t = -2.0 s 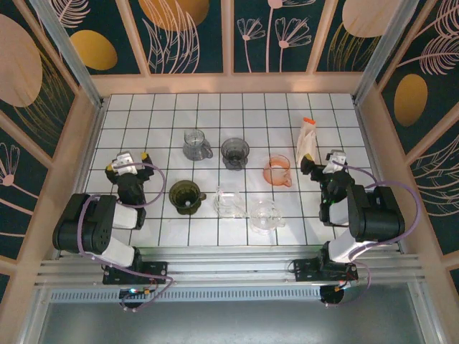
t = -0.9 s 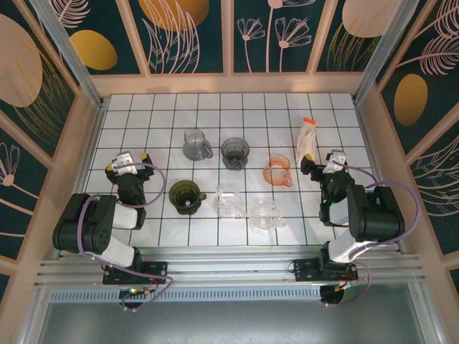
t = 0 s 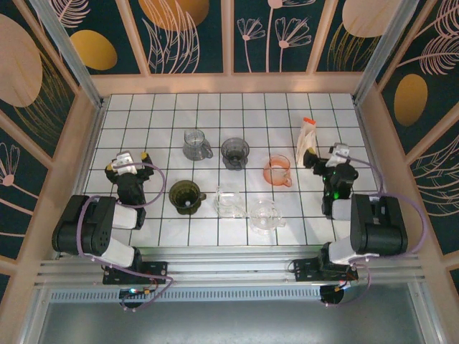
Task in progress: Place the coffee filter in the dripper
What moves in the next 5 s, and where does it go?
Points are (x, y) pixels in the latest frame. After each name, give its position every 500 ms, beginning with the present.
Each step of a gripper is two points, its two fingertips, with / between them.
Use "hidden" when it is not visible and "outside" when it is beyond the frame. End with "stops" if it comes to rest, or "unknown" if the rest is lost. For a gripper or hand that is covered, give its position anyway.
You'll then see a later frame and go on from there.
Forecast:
robot's left gripper: (115, 162)/(140, 154) (116, 160)/(141, 152) (111, 137)/(133, 124) (124, 136)/(137, 119) (148, 134)/(157, 121) (153, 138)/(161, 127) (157, 139)/(165, 130) (159, 141)/(167, 132) stops
robot's right gripper: (311, 149)/(335, 151) (322, 124)/(343, 137) (302, 133)/(318, 145) (283, 154)/(300, 161) (266, 189)/(283, 196) (258, 208)/(276, 213) (256, 222)/(275, 222) (257, 226)/(275, 224) (261, 237)/(276, 235) (263, 234)/(278, 232) (266, 232)/(274, 230)

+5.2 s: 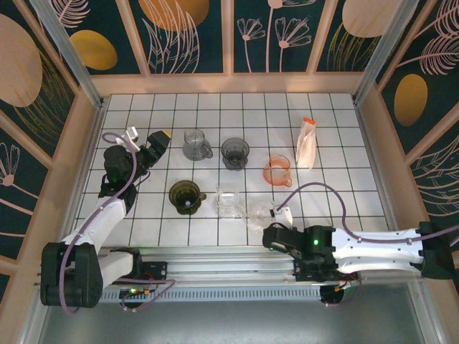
clear glass dripper: (262, 215) (258, 201) (250, 190) (237, 186) (227, 183) (228, 185) stops
robot's left gripper: (162, 143)/(169, 133) (162, 143)/(169, 133) (160, 146)/(169, 135) (157, 145)/(168, 134) (157, 145)/(168, 134) (157, 145)/(168, 134) (157, 145)/(168, 135) (157, 145)/(168, 135) (157, 145)/(168, 134) (150, 146)/(161, 132) (149, 145)/(157, 130)
robot's right gripper: (268, 231)/(273, 230) (273, 226)/(276, 225) (251, 202)/(254, 201) (237, 198)/(239, 196) (238, 200)/(241, 199) (238, 201)/(241, 200) (240, 203)/(242, 201) (236, 206)/(245, 201) (233, 206)/(248, 199) (247, 176)/(265, 173) (304, 141)/(314, 147)

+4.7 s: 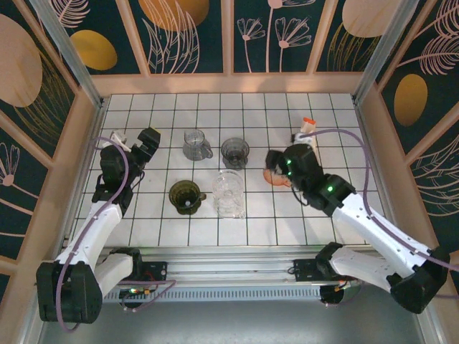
white paper coffee filter: (306, 147) (306, 147) (306, 147) (306, 147) (306, 147) (306, 147) (306, 147) (305, 146) (306, 143) (295, 142) (269, 160)
robot's left gripper: (146, 147)/(156, 131) (151, 145)/(160, 131) (152, 145)/(160, 133) (152, 145)/(161, 133) (153, 146)/(162, 134) (155, 148)/(164, 136) (155, 148)/(164, 136) (155, 148)/(164, 136) (155, 148)/(164, 136) (154, 147)/(164, 135) (160, 147)/(172, 134)
robot's right gripper: (271, 154)/(289, 157) (306, 138)/(314, 144) (303, 120)/(308, 123) (304, 122)/(310, 124) (304, 122)/(310, 125) (305, 123)/(308, 124) (306, 125)/(307, 125) (308, 120)/(309, 120) (313, 113)/(314, 113) (302, 111)/(302, 111) (269, 137)/(269, 137)

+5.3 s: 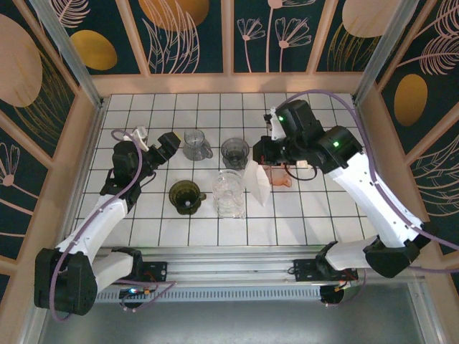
white paper coffee filter: (257, 182) (242, 178) (236, 180) (230, 181) (226, 182) stops
robot's left gripper: (166, 147)/(178, 136) (165, 146)/(178, 136) (165, 148)/(178, 139) (166, 149)/(179, 139) (169, 150)/(182, 140) (187, 155)/(203, 151) (198, 171)/(215, 170) (199, 180)/(213, 179) stops
robot's right gripper: (254, 155)/(254, 155) (236, 154)/(237, 154) (225, 157)/(225, 157) (217, 167)/(217, 166) (211, 164)/(225, 161) (222, 161)/(241, 158) (233, 173)/(251, 169) (234, 182)/(251, 179) (234, 183)/(251, 180) (234, 174)/(250, 172) (233, 176)/(249, 174)

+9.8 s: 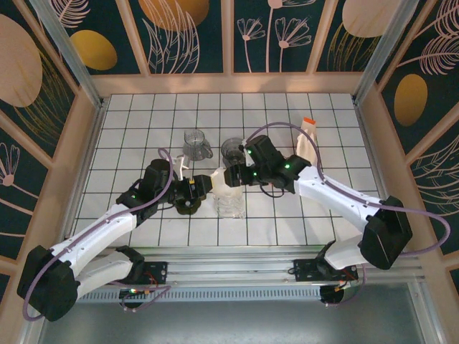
robot's left gripper: (198, 184)/(212, 182) (198, 184)/(212, 182) (198, 184)/(213, 182) (198, 184)/(213, 182) (198, 184)/(212, 182) (198, 184)/(213, 182) (198, 184)/(213, 182) (197, 183)/(213, 181) (193, 175)/(211, 173) (175, 172)/(195, 167) (165, 181)/(185, 171)
robot's right gripper: (228, 178)/(246, 175) (228, 187)/(245, 183) (226, 189)/(244, 184) (226, 189)/(244, 184) (225, 184)/(243, 179) (226, 176)/(245, 171) (230, 164)/(249, 159) (230, 165)/(249, 161) (234, 163)/(253, 159) (253, 169)/(270, 168) (259, 208)/(272, 207)

